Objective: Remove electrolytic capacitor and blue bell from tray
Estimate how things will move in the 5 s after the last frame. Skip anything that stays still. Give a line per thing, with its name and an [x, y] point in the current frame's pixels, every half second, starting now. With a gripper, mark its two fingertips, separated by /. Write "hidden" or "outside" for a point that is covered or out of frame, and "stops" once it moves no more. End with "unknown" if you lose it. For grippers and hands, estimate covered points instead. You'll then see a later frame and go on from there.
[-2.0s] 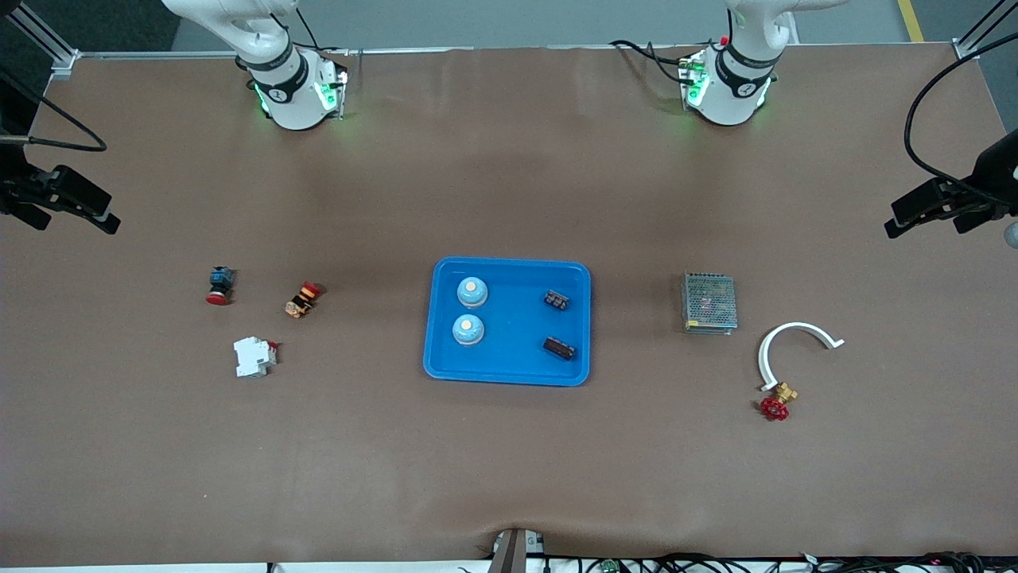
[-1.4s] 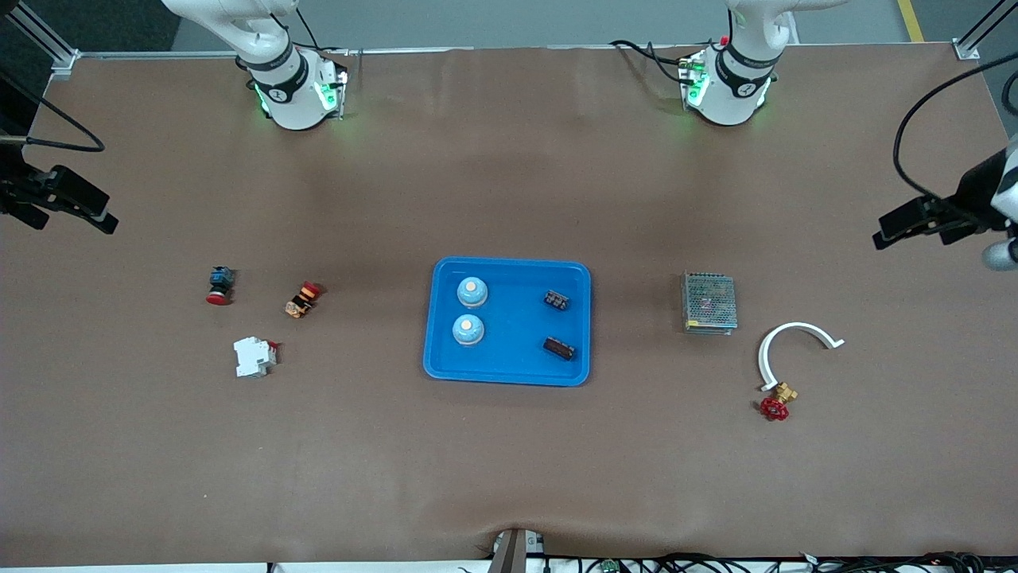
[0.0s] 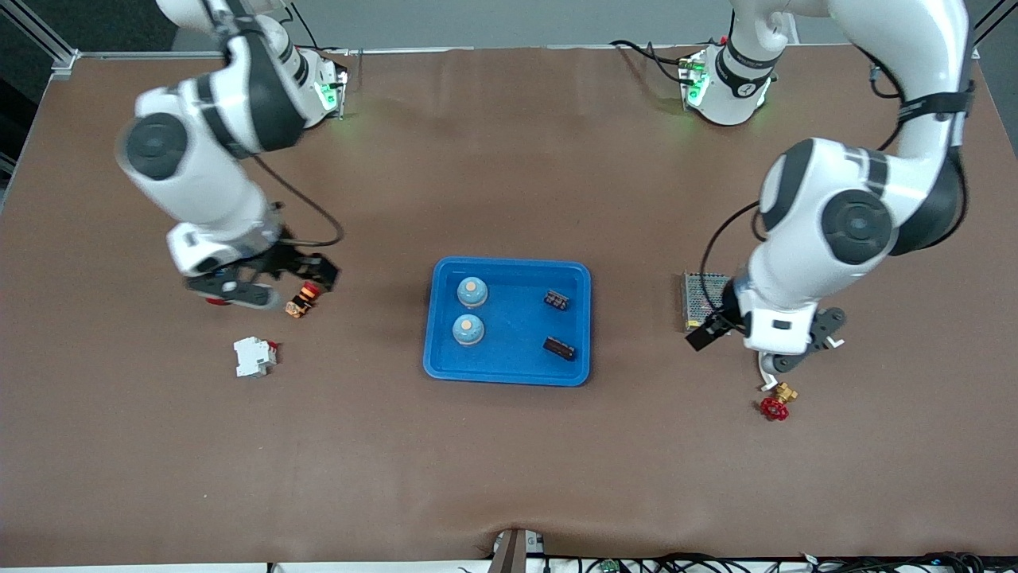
light blue bell: [472, 291] [472, 291] [472, 291] [472, 291] [472, 291] [472, 291] [472, 291] [472, 291] [468, 291] [405, 310] [346, 331]
robot's left gripper: [696, 340]/[734, 308] [643, 331]/[669, 290] [606, 336]/[625, 294] [575, 340]/[588, 298] [557, 343]/[567, 303] [548, 340]/[558, 300] [545, 332]/[555, 294] [546, 326]/[556, 288] [548, 323]/[559, 286] [551, 322]/[562, 286] [554, 316]/[559, 300]
robot's right gripper: [279, 276]/[328, 286] [379, 271]/[425, 279] [430, 294]/[471, 303] [446, 291]/[486, 299] [455, 290]/[494, 299] [455, 290]/[494, 298] [454, 290]/[493, 298] [460, 292]/[487, 298] [453, 287]/[480, 294] [395, 301]/[426, 304] [325, 331]/[358, 328]

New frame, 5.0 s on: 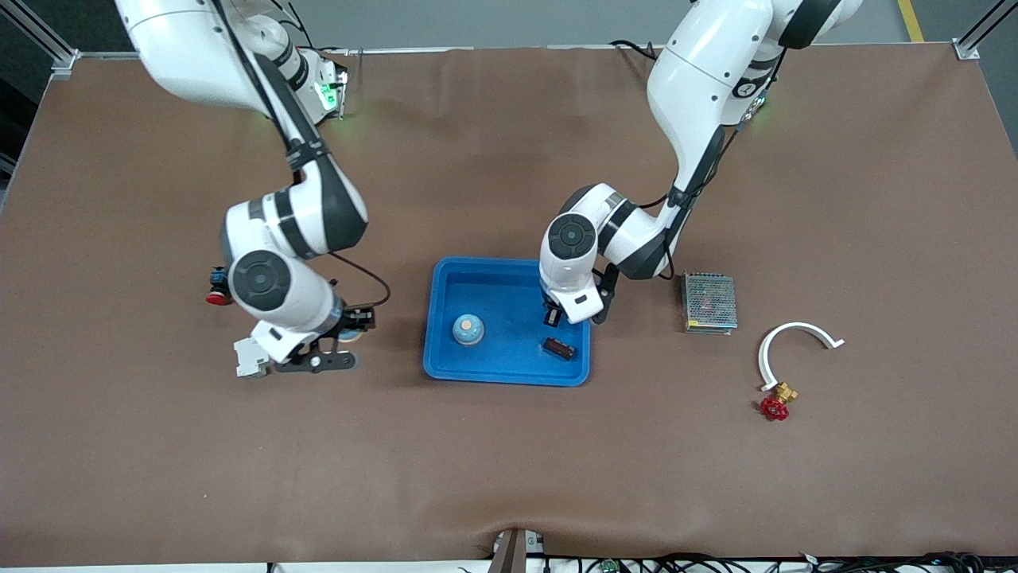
light blue bell: [348, 329] [315, 350] [294, 360] [302, 356] stops
short black electrolytic capacitor: hidden hidden [561, 310] [626, 314] [694, 320] [765, 328] [835, 336] [836, 352] [824, 362] [819, 365] [816, 367]
robot's left gripper: [554, 317]/[560, 299] [555, 317]/[559, 303] [561, 323]/[565, 308] [615, 324]/[620, 308] [722, 332]/[729, 315] [811, 339]/[821, 324] [850, 343]/[864, 333] [830, 367]/[842, 358] [813, 374]/[826, 365] [818, 376]/[830, 367] [810, 379]/[822, 370]
robot's right gripper: [330, 329]/[362, 327] [301, 352]/[332, 347] [279, 363]/[308, 357] [290, 362]/[318, 356] [290, 361]/[320, 355] [285, 362]/[326, 354] [314, 342]/[358, 340] [376, 321]/[418, 328] [438, 308]/[479, 319] [447, 324]/[487, 335] [447, 326]/[486, 336]

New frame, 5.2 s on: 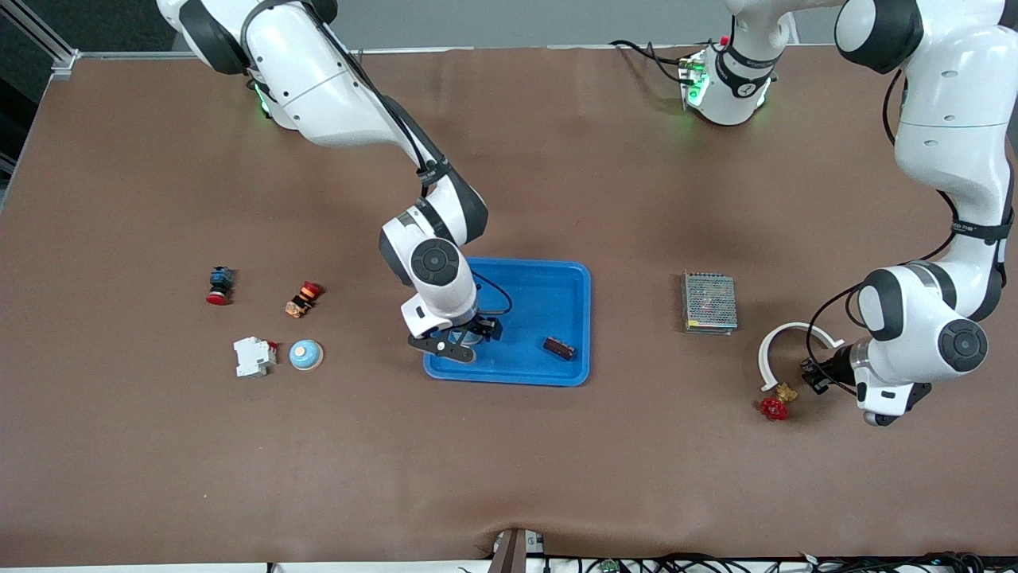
light blue bell: [468, 329] [468, 329] [468, 329] [466, 330] [458, 336] [422, 347] [361, 355] [291, 358] [228, 358] [192, 355] [190, 352]
robot's left gripper: [808, 379]/[819, 370] [805, 383]/[826, 367] [817, 393]/[848, 368] [836, 386]/[867, 355] [788, 388]/[815, 350] [726, 388]/[749, 345] [660, 377]/[681, 332] [604, 371]/[626, 330] [566, 365]/[588, 327] [556, 380]/[576, 343] [548, 379]/[568, 343]
robot's right gripper: [448, 326]/[487, 337] [451, 326]/[490, 337] [452, 325]/[491, 336] [455, 331]/[482, 338] [441, 333]/[468, 341] [413, 342]/[443, 348] [343, 361]/[376, 359] [269, 362]/[302, 355] [209, 366]/[240, 354] [172, 363]/[202, 350] [175, 361]/[204, 349]

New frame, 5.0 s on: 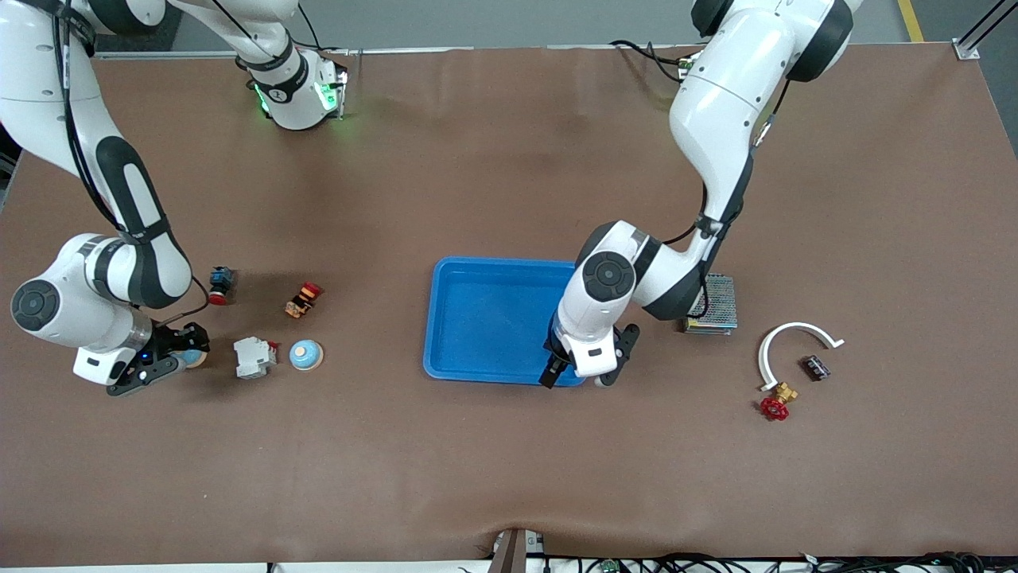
dark brown electrolytic capacitor: [558, 347] [558, 347] [558, 347] [558, 347] [558, 347] [559, 349] [560, 351] [582, 358] [663, 358] [756, 335] [772, 312]
robot's left gripper: [549, 379]/[569, 344] [543, 373]/[563, 338] [548, 368]/[567, 333] [548, 367]/[567, 332] [550, 365]/[569, 330] [555, 360]/[564, 342] [556, 362]/[562, 350] [577, 371]/[582, 358] [663, 374]/[671, 359] [777, 344]/[788, 332] [837, 304]/[851, 296]
robot's right gripper: [175, 361]/[203, 348] [184, 360]/[212, 348] [177, 363]/[215, 347] [175, 369]/[216, 352] [198, 382]/[241, 369] [216, 387]/[260, 375] [225, 378]/[270, 368] [217, 341]/[266, 336] [188, 289]/[243, 289] [130, 254]/[189, 259] [101, 230]/[164, 234]

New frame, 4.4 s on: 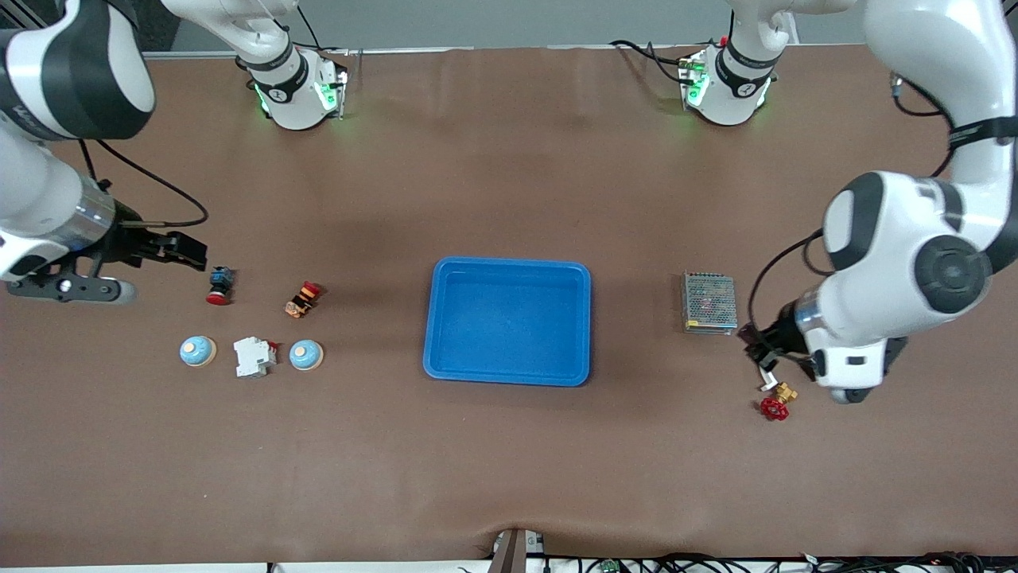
dark brown electrolytic capacitor: [752, 339] [769, 317] [785, 294] [793, 284] [790, 288] stops
robot's left gripper: [755, 351]/[766, 338] [837, 309]/[851, 301] [807, 296]/[820, 290] [781, 289]/[794, 285] [784, 296]/[796, 292] [782, 300]/[795, 297] [777, 303]/[803, 295] [792, 311]/[830, 299] [825, 309]/[865, 299] [873, 306]/[918, 296] [940, 292]/[993, 282]
robot's right gripper: [141, 260]/[200, 264] [105, 234]/[168, 239] [81, 220]/[147, 221] [48, 210]/[116, 211] [28, 201]/[97, 203] [1, 187]/[72, 189] [5, 185]/[71, 185] [7, 182]/[75, 183] outside/[47, 182] outside/[56, 200] [1, 200]/[70, 201]

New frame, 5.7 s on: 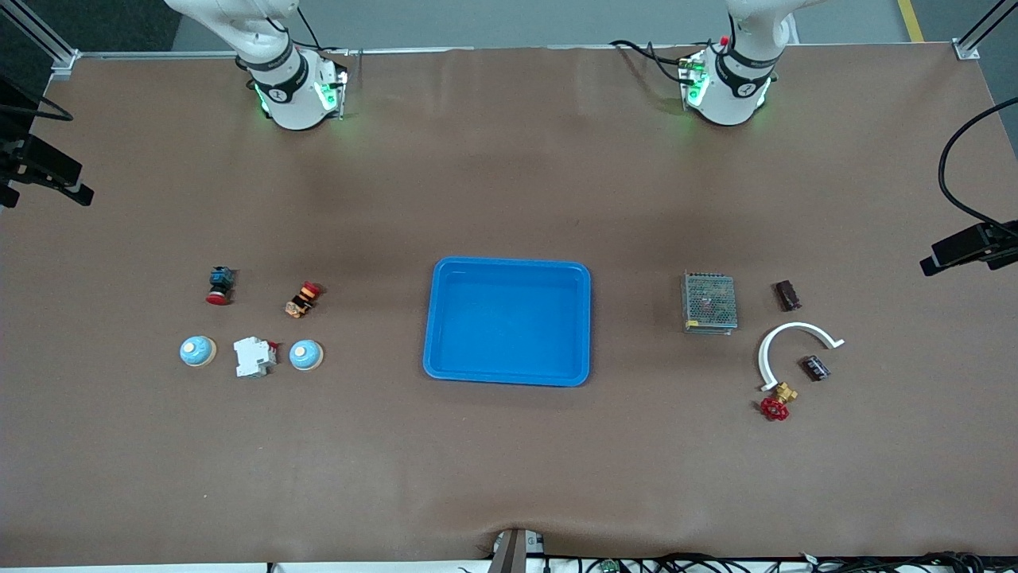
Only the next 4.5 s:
robot's left gripper: [926, 270]/[985, 264] [900, 272]/[961, 267] [896, 273]/[958, 267] [899, 272]/[962, 266] [917, 267]/[980, 259] [915, 238]/[978, 227] [893, 232]/[956, 221] stops
robot's right gripper: [20, 202]/[89, 200] [21, 203]/[90, 201] [22, 203]/[90, 202] [20, 204]/[89, 203] [20, 204]/[88, 204] [22, 207]/[90, 207] [21, 211]/[89, 211] [25, 222]/[94, 221] stops

